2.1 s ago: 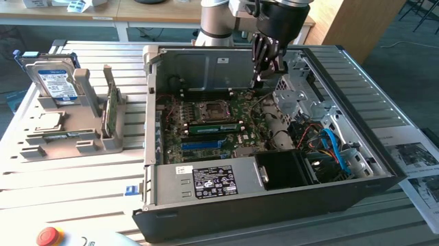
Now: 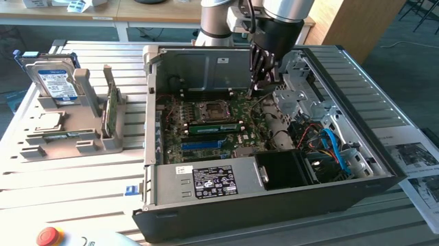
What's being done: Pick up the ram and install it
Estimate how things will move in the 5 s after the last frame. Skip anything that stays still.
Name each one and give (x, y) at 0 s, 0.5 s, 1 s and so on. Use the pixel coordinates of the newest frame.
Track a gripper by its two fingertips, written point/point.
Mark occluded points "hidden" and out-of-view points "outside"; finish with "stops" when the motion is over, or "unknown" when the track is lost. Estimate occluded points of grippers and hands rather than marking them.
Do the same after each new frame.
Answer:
gripper: (254, 94)/(255, 94) (254, 96)/(254, 96) (253, 98)/(253, 98) (253, 100)/(253, 100) (252, 102)/(252, 102) (251, 105)/(251, 105) (250, 108)/(250, 108) (250, 110)/(250, 111) (249, 113)/(249, 113) (248, 115)/(248, 115) (248, 117)/(248, 117)

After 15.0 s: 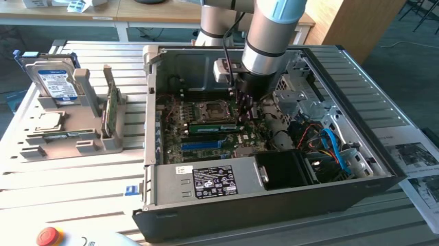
gripper: (240, 123)/(240, 123) (240, 123)/(240, 123) (241, 122)/(241, 122) (241, 121)/(241, 121) (242, 119)/(242, 119) (242, 119)/(242, 119) (241, 119)/(241, 119) (237, 119)/(237, 119) (231, 119)/(231, 119) (225, 119)/(225, 119) (220, 119)/(220, 119)

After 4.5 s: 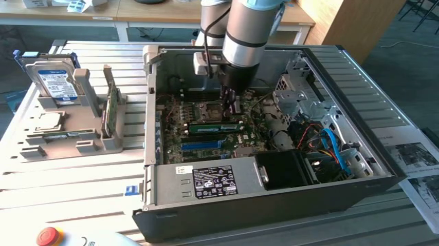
gripper: (225, 119)/(225, 119) (220, 119)/(220, 119) (215, 119)/(215, 119) (212, 119)/(212, 119) (211, 119)/(211, 119) (212, 120)/(212, 120) stops

